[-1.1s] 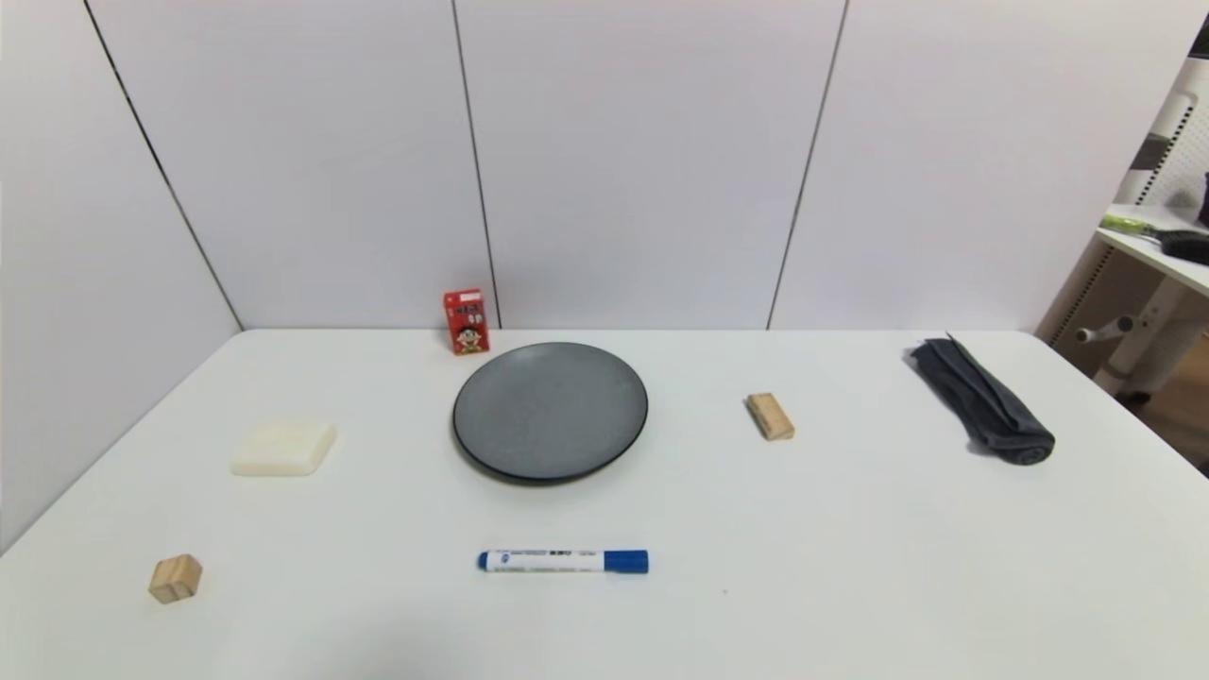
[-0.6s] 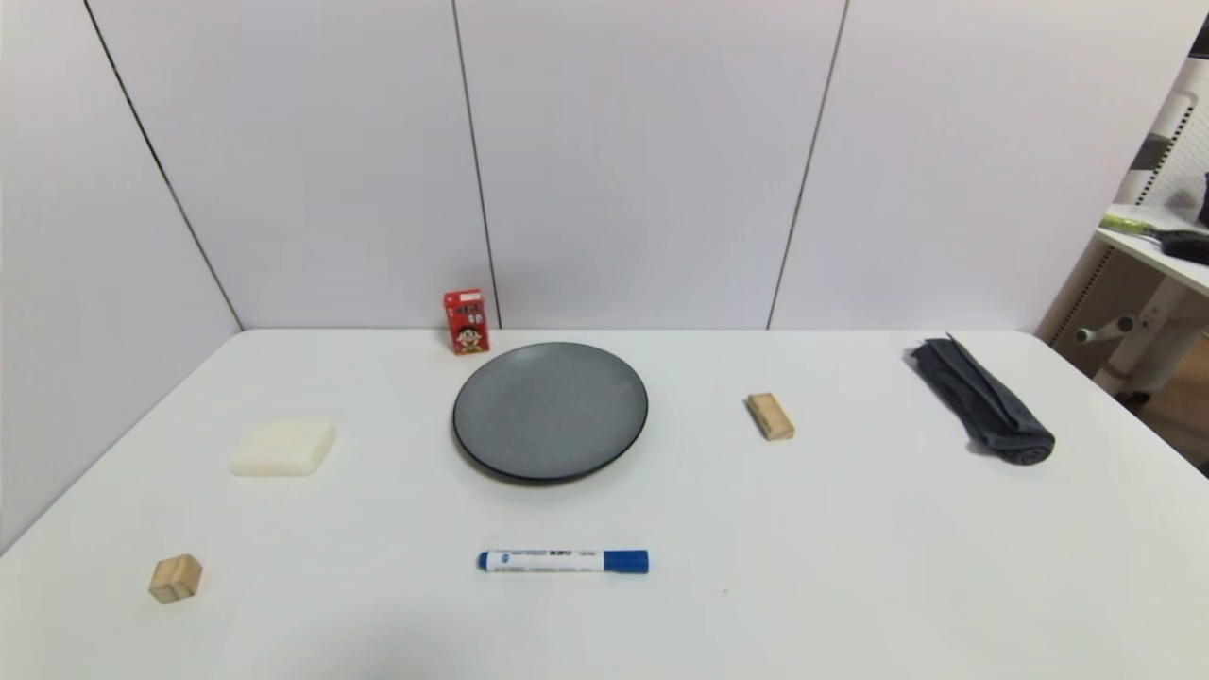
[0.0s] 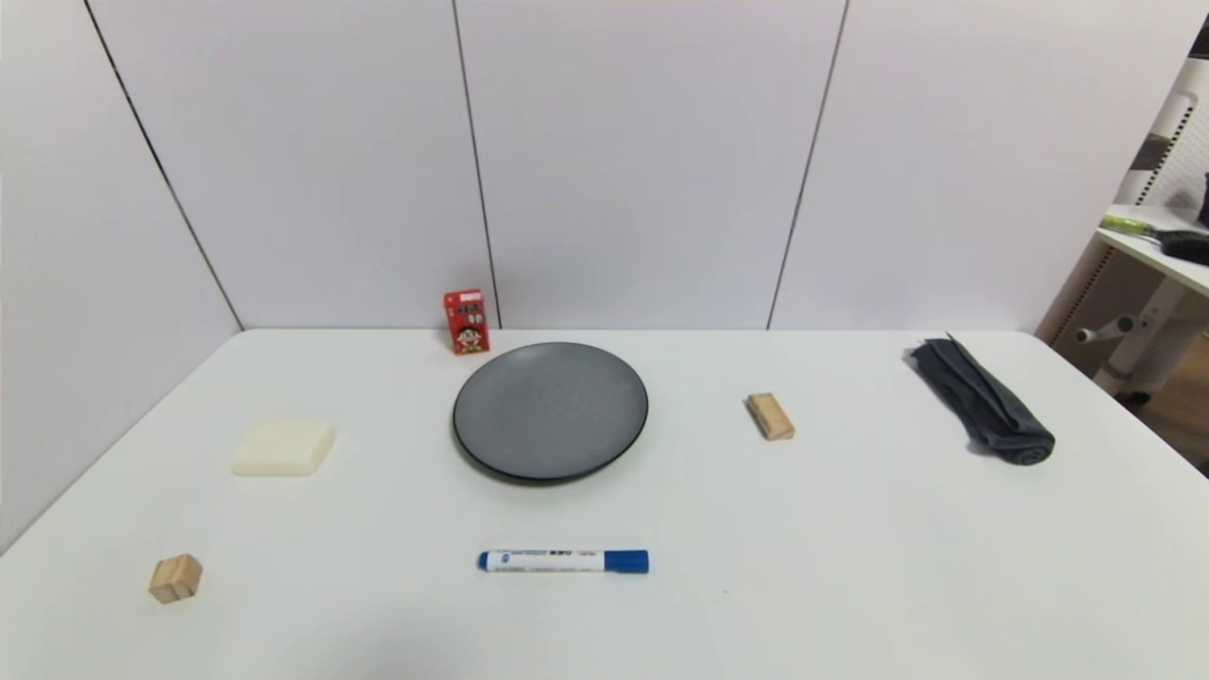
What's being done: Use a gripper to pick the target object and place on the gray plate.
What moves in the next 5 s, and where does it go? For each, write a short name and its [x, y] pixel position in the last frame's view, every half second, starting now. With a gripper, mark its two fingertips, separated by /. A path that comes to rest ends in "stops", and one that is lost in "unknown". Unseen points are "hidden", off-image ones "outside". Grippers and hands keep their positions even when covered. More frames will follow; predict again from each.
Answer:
robot's left gripper: outside outside outside outside/[75, 500] outside/[129, 530] [23, 597]/[166, 548] [67, 574]/[200, 528] [75, 586]/[206, 536] [86, 591]/[215, 540] [101, 591]/[211, 547] [143, 570]/[169, 559]

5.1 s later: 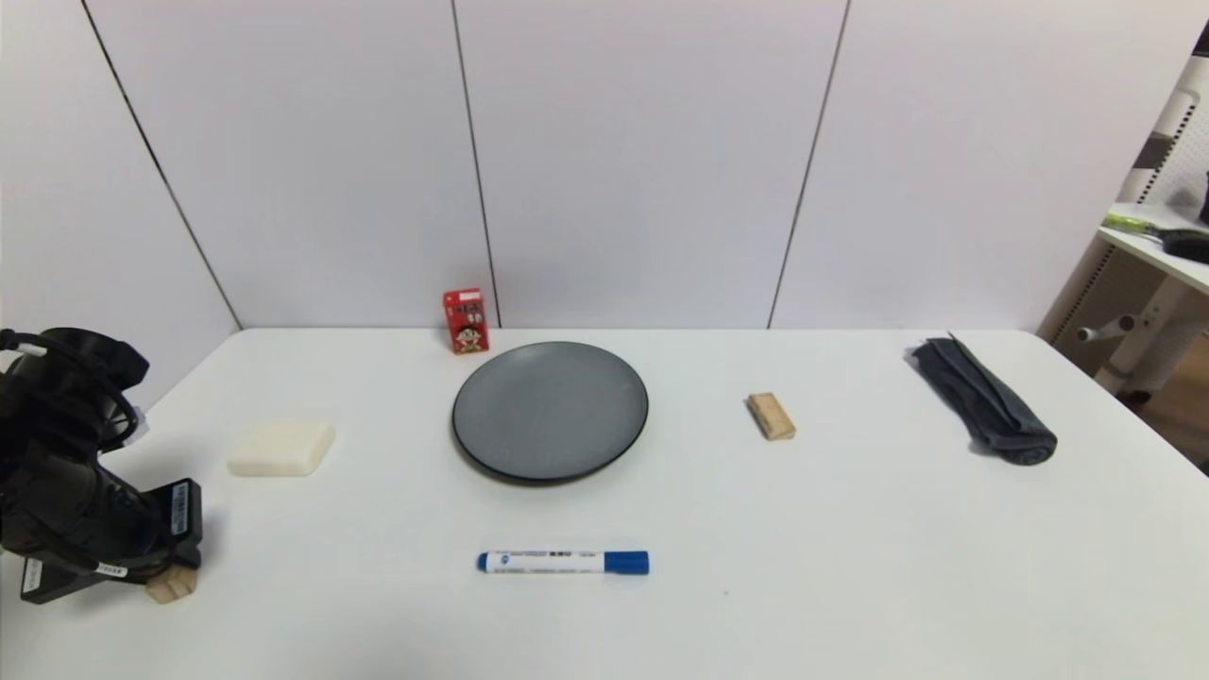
small wooden cube: [172, 580] [299, 487] [423, 403] [524, 384] [552, 388] stops
robot's left gripper: [143, 568]/[170, 557] [197, 465]/[221, 461] [426, 379]/[441, 381] [526, 351]/[539, 357] [542, 350]/[571, 364] [489, 289]/[545, 312] [124, 247]/[247, 290] outside outside outside outside

